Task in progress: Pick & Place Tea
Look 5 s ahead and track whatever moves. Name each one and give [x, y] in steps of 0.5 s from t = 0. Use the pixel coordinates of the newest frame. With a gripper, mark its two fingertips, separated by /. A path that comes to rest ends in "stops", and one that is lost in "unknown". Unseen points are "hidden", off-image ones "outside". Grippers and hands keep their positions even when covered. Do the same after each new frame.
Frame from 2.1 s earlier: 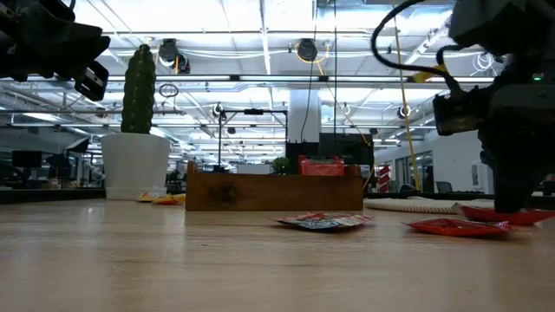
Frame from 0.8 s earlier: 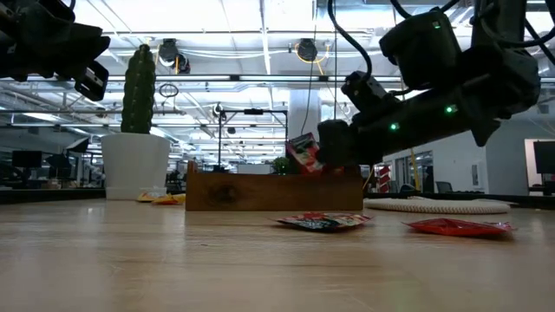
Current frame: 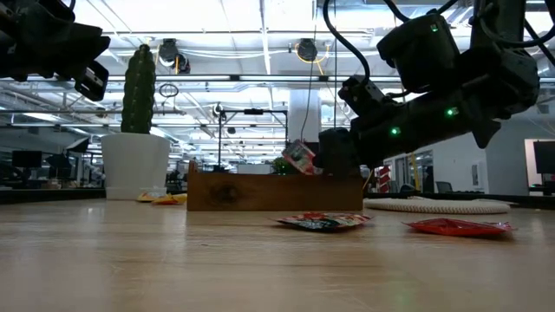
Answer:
red tea packet: [306, 162] [319, 170] [320, 169] [321, 171] [323, 174] [324, 175] [323, 174] [321, 171] stops
red tea packet: [459, 227] [459, 227] [459, 227] [459, 227] [459, 227] [459, 227] [459, 227] [459, 227] [459, 227] [459, 227] [501, 233]
robot's right gripper: [314, 162]/[321, 160] [311, 144]/[321, 140] [308, 94]/[310, 90] [328, 153]/[328, 153] [328, 182]/[328, 182] [336, 198]/[336, 198] [319, 182]/[319, 182] [308, 154]/[308, 154] [407, 127]/[374, 128] [514, 142]/[433, 171] outside/[534, 253]

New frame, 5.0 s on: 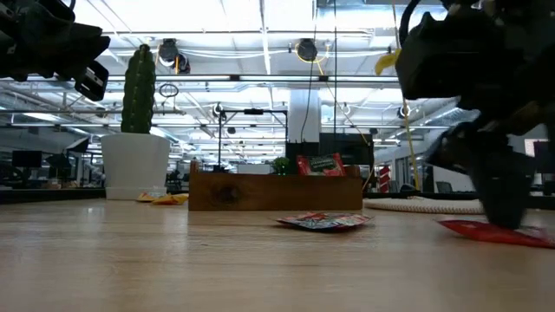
red tea packet: [501, 233] [513, 220] [518, 215] [518, 215] [507, 215] [493, 216] [489, 216] [486, 217] stops
robot's right gripper: outside/[534, 253] outside/[542, 215] outside/[553, 198] outside [523, 230]/outside [499, 242]/[548, 252] [525, 250]/outside [401, 71]/[412, 99] outside [434, 116]/[435, 112] [471, 220]/[480, 214]

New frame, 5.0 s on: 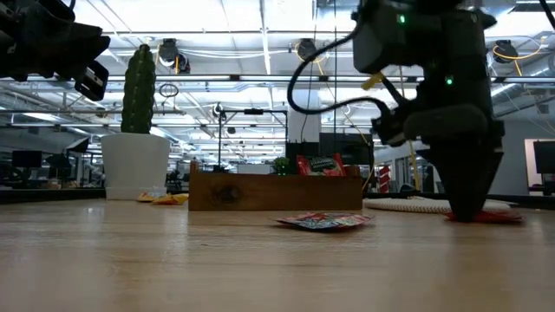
red tea packet: [484, 217] [451, 177] [418, 138] [357, 143] [327, 157] [326, 162] [326, 163] [323, 162] [320, 166] stops
robot's right gripper: [471, 220]/[480, 214] [520, 245]/[523, 240] [430, 159]/[429, 159] [323, 141]/[323, 140] [319, 157]/[319, 155] [321, 166]/[322, 160] [318, 169]/[319, 154] [318, 171]/[316, 152] [322, 152]/[324, 142] [313, 135]/[314, 129] [317, 164]/[317, 164]

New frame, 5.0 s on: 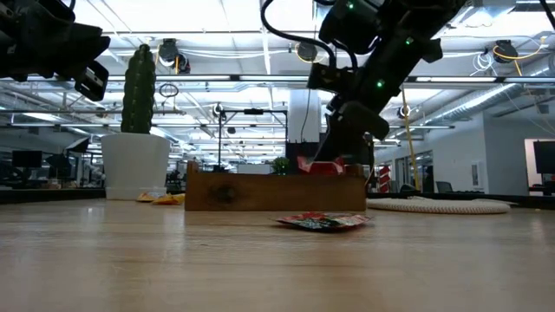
red tea packet: [322, 169] [324, 165] [325, 166] [328, 172] [328, 168] [330, 170] [332, 171] [333, 169] stops
wooden tea box: [276, 191] [276, 191] [276, 191] [279, 191] [280, 191] [282, 191] [285, 191] [289, 191] stops
robot's right gripper: [317, 164]/[317, 164] [320, 151]/[320, 151] [330, 164]/[330, 164] [332, 172]/[332, 172] [328, 163]/[328, 163] [339, 175]/[339, 175] [339, 179]/[339, 179] [345, 184]/[345, 184] [323, 140]/[323, 140] [338, 105]/[332, 107] [366, 207]/[325, 199]

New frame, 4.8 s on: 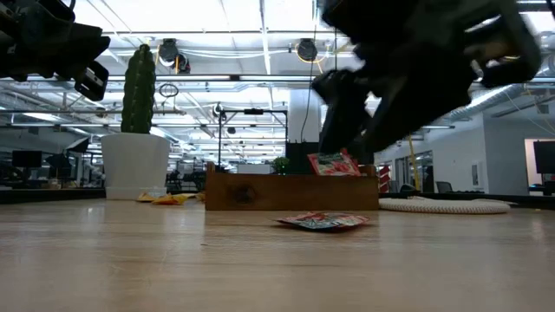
red printed tea packet: [323, 222] [323, 222] [319, 221] [310, 218] [306, 217] [305, 217] [303, 212] [305, 211] [316, 179] [335, 127] [330, 153]
robot's right gripper: [356, 151]/[321, 154] [334, 203]/[292, 191] [351, 251]/[311, 243] [343, 248]/[335, 247] [266, 182]/[266, 181] [309, 198]/[281, 188] [337, 238]/[308, 227] [332, 235]/[319, 231] [320, 186]/[319, 186] [334, 129]/[334, 129] [330, 156]/[330, 156]

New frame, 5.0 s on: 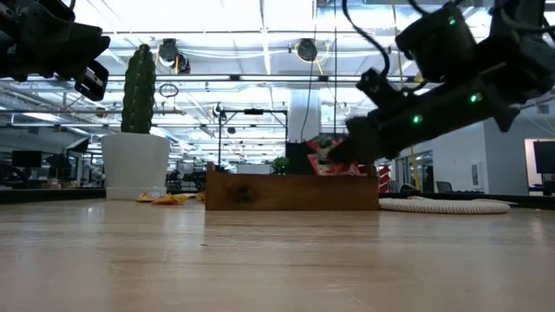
red printed tea packet: [330, 153] [330, 154] [330, 156] [329, 158] [326, 159] [326, 159] [327, 159] [322, 160] [316, 160] [313, 161] [318, 166]
robot's right gripper: [330, 156]/[330, 156] [329, 162]/[331, 162] [330, 163]/[337, 160] [327, 155]/[336, 150] [331, 147]/[340, 140] [315, 99]/[320, 95] [341, 159]/[341, 159] [345, 162]/[345, 162] [327, 112]/[327, 111] [305, 141]/[305, 142] [307, 152]/[306, 152]

